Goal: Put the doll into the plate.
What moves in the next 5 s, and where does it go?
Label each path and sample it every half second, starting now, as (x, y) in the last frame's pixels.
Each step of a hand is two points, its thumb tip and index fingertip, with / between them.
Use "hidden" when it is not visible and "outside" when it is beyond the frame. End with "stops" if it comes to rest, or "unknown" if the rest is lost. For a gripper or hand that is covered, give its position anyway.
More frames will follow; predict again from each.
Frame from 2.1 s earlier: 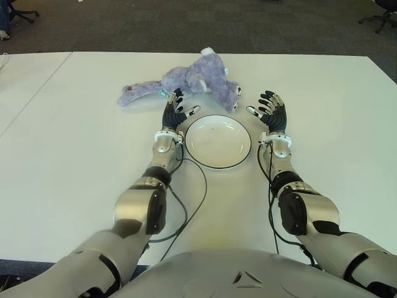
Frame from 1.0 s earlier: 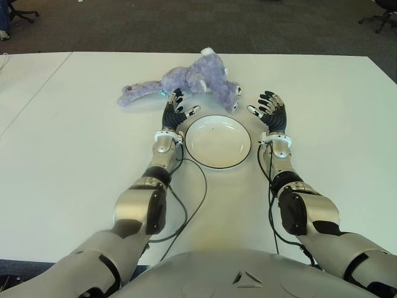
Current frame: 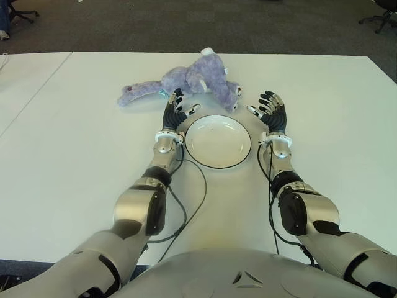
left robot hand: (200, 106)/(179, 89) (197, 105)/(176, 88) (179, 99)/(155, 86) (160, 93)/(135, 85) (155, 89)/(127, 78) (160, 91)/(131, 73) (160, 93)/(136, 71) (161, 93)/(144, 69) (165, 91)/(154, 64) (172, 95)/(166, 66) (174, 102)/(174, 70)

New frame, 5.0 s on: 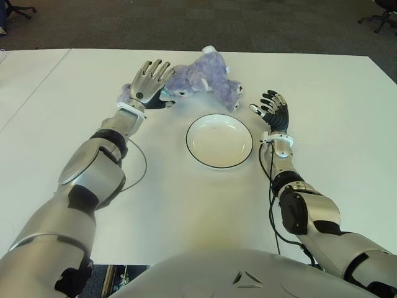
left robot hand: (174, 102)/(174, 70) (177, 107)/(178, 76) (179, 104)/(180, 79) (187, 94)/(185, 73) (186, 91)/(182, 68) (186, 90)/(183, 68) (186, 90)/(185, 70) (186, 90)/(186, 71) (187, 91)/(191, 74) stops

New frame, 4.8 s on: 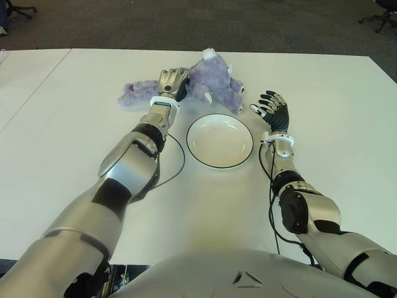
left robot hand: (185, 89)/(189, 76) (185, 89)/(189, 76) (185, 91)/(189, 78) (183, 79)/(183, 61) (180, 63)/(176, 38) (185, 44)/(169, 8) (183, 35)/(164, 3) (183, 32)/(164, 2) (189, 53)/(177, 28) (193, 84)/(185, 63) (194, 99)/(185, 77)

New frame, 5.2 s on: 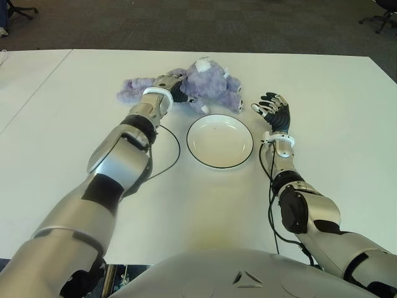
purple plush rabbit doll: (189, 86) (187, 88) (184, 88) (174, 90) (149, 106) (153, 107) (157, 108) stops
left robot hand: (194, 100)/(185, 78) (191, 104)/(183, 81) (182, 110)/(177, 86) (163, 122)/(156, 96) (148, 151)/(136, 127) (148, 155)/(141, 131) (148, 159)/(145, 136) (147, 161)/(146, 138) (138, 158)/(138, 137) (105, 137)/(101, 121) (80, 127)/(70, 114)

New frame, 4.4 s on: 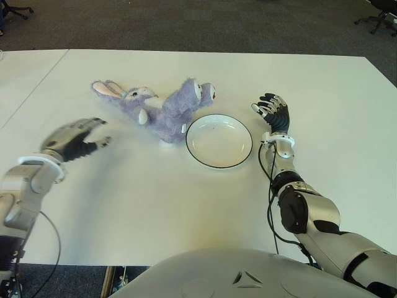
left robot hand: (110, 138)/(107, 122) (85, 129)/(76, 115) (61, 120)/(45, 108) (83, 98)/(66, 83) (114, 77)/(94, 50) (126, 60)/(109, 24) (138, 66)/(124, 29) (147, 78)/(138, 43) (154, 96)/(152, 68) (157, 105)/(160, 83) (157, 104)/(161, 83)

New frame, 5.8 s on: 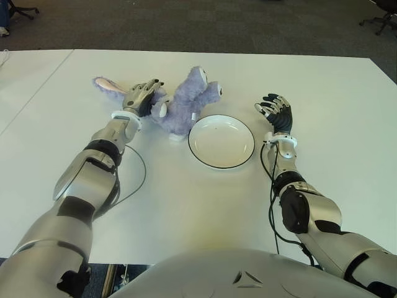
purple plush rabbit doll: (167, 104) (166, 102) (166, 100) (163, 97) (157, 95) (154, 94) (153, 92) (154, 89) (160, 79) (170, 63) (176, 53)
left robot hand: (158, 101)/(163, 83) (156, 98)/(161, 83) (154, 96)/(157, 85) (153, 93)/(154, 86) (149, 93)/(148, 86) (148, 92)/(145, 85) (146, 89)/(142, 82) (149, 84)/(143, 78) (158, 73)/(150, 65) (169, 55)/(160, 45) (175, 45)/(165, 32)

